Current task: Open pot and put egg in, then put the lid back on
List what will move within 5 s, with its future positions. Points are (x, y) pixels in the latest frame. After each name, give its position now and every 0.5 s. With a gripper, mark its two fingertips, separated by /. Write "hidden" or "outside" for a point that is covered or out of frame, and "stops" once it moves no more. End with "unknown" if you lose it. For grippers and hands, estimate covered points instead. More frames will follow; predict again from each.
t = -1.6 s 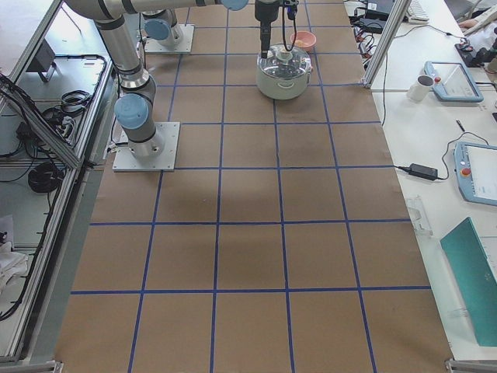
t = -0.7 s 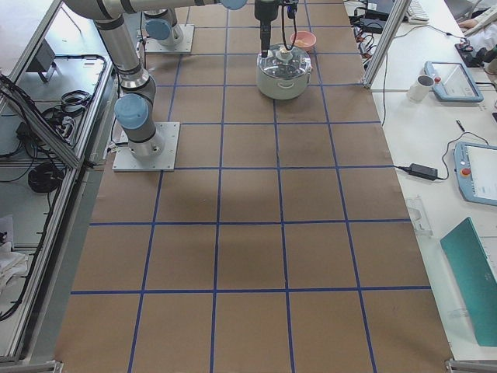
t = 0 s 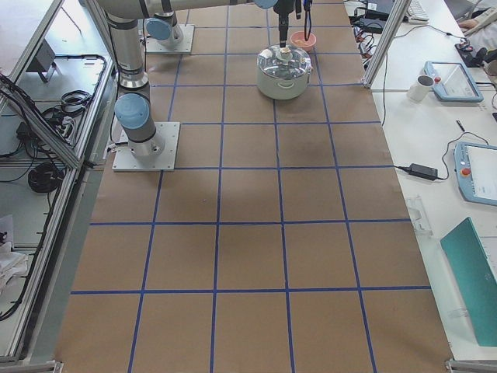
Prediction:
glass pot lid: (284, 61) (284, 61) (284, 61) (284, 61) (284, 61) (284, 61) (284, 60) (283, 56) (281, 49) (282, 54) (280, 60)
robot's left gripper: (298, 10)/(300, 20) (302, 25)/(304, 35) (304, 33)/(306, 44) (304, 36)/(305, 46) (304, 37)/(304, 47) (303, 39)/(303, 49) (302, 41)/(302, 50) (302, 42)/(302, 50) (302, 44)/(302, 50) (303, 43)/(303, 48) (304, 26)/(305, 31)
robot's right gripper: (282, 35)/(282, 49) (287, 35)/(287, 49) (290, 44)/(290, 58) (288, 48)/(288, 62) (287, 50)/(287, 62) (286, 50)/(286, 62) (285, 54)/(285, 61) (285, 50)/(285, 57) (282, 39)/(282, 47) (285, 44)/(285, 52) (281, 49)/(280, 58)

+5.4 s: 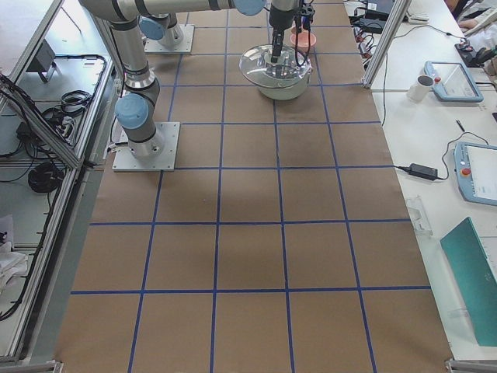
glass pot lid: (274, 65) (271, 73) (270, 74) (270, 73) (272, 66) (275, 59) (277, 56) stops
robot's left gripper: (301, 27)/(302, 32) (288, 53)/(289, 58) (279, 69)/(279, 75) (281, 61)/(281, 70) (282, 32)/(285, 41) outside/(265, 8) outside/(256, 0) outside stops
robot's right gripper: (275, 53)/(274, 62) (271, 61)/(271, 70) (269, 62)/(270, 71) (269, 63)/(269, 71) (269, 61)/(269, 69) (273, 50)/(276, 58) (277, 44)/(281, 51) (277, 44)/(282, 51) (278, 45)/(282, 52) (280, 49)/(284, 56) (280, 50)/(284, 58)

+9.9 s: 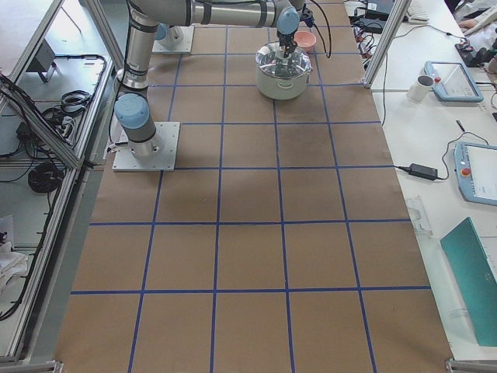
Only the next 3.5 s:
robot's right gripper: (282, 52)/(286, 59) (282, 52)/(287, 59) (283, 50)/(289, 59) (280, 46)/(289, 59) (283, 41)/(291, 54) (283, 48)/(285, 63) (279, 49)/(280, 64) (278, 50)/(279, 66)

